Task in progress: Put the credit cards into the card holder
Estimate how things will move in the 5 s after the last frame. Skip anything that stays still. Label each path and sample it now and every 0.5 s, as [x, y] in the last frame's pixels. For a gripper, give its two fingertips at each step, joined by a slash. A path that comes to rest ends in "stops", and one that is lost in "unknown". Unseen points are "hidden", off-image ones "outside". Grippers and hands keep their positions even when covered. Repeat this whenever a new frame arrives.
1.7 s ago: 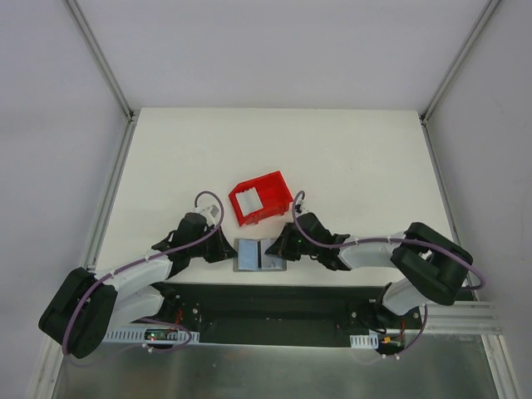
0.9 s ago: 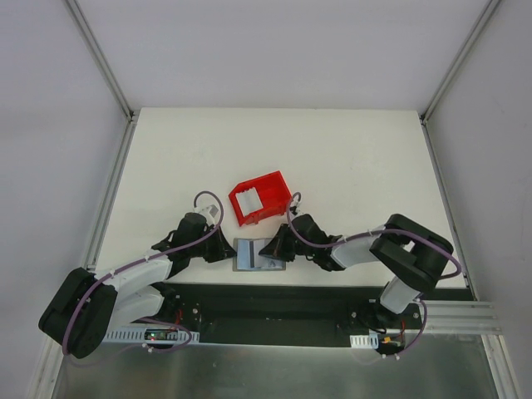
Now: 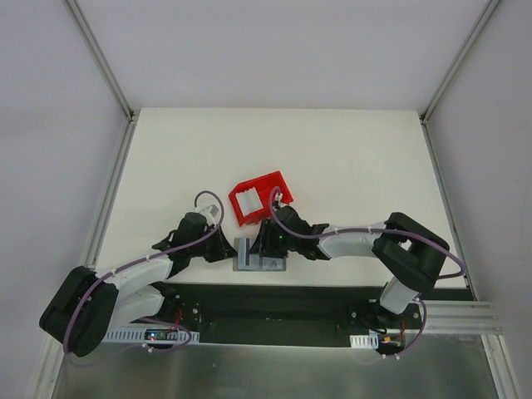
robot's right gripper: [250, 252]/[258, 254] [255, 253]/[256, 254] [252, 246]/[267, 245] [252, 234]/[275, 231] [270, 212]/[294, 213] [270, 200]/[293, 201] [260, 196]/[284, 194] [247, 193]/[269, 191] [243, 200]/[264, 198] [244, 200]/[259, 199] [248, 199]/[255, 199]

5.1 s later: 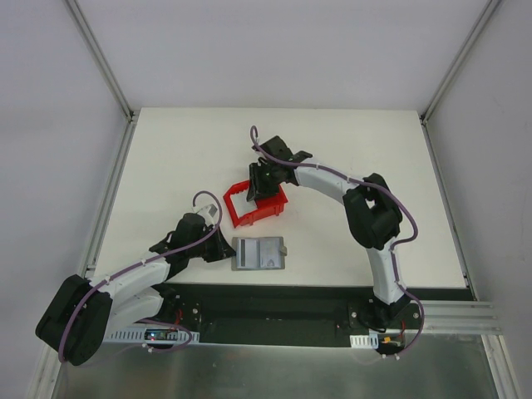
white card with black stripe: [253, 199] [252, 196] [267, 193] [278, 191] [281, 187] [265, 204] [245, 233] [243, 236] stops
robot's right gripper: [249, 199]/[254, 199] [252, 195]/[252, 195] [268, 192]/[268, 192] [279, 185]/[279, 185] [283, 184]/[283, 184] [268, 207]/[268, 207] [242, 232]/[242, 232] [239, 235]/[239, 235] [242, 237]/[242, 237] stops

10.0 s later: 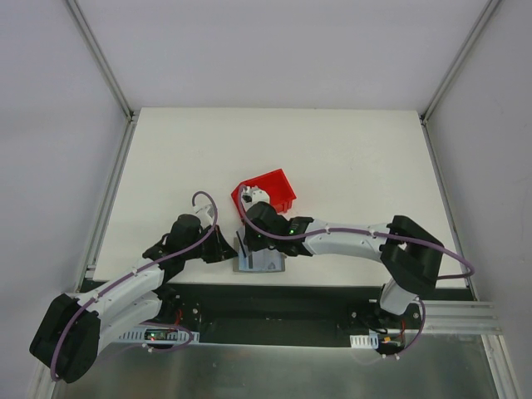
white card with black stripe: [244, 242] [250, 242] hidden [271, 249] [261, 246] [253, 242] [249, 242] [249, 242] [251, 242] [259, 243] [271, 247]
robot's right gripper: [246, 240]/[246, 240] [251, 239]/[251, 239] [258, 238]/[258, 238] [270, 244]/[270, 244] [260, 244]/[260, 244] [253, 241]/[253, 241] [250, 242]/[250, 242] [249, 240]/[249, 240] [249, 240]/[249, 240] [259, 242]/[259, 242] [271, 245]/[271, 245]

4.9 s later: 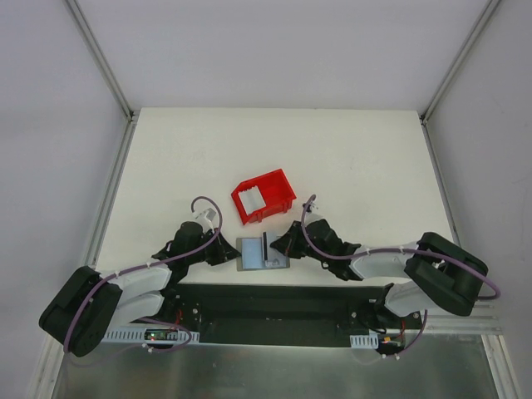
robot's right gripper: [271, 244]/[271, 244] [270, 249]/[270, 249] [266, 251]/[266, 251] [272, 247]/[272, 247] [286, 242]/[286, 242] [276, 246]/[276, 246] [270, 246]/[270, 246] stops

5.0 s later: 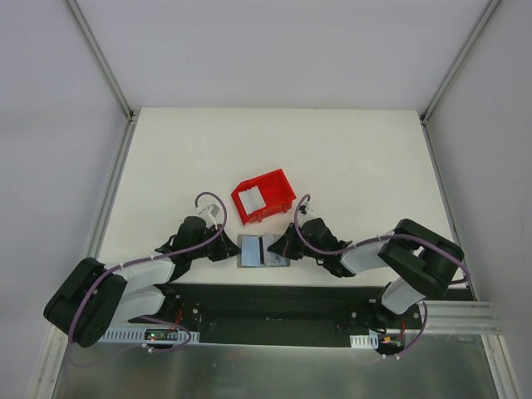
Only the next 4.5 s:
white card with black stripe: [268, 250] [267, 250] [268, 248] [272, 246] [271, 244] [268, 247] [264, 250] [261, 251] stops

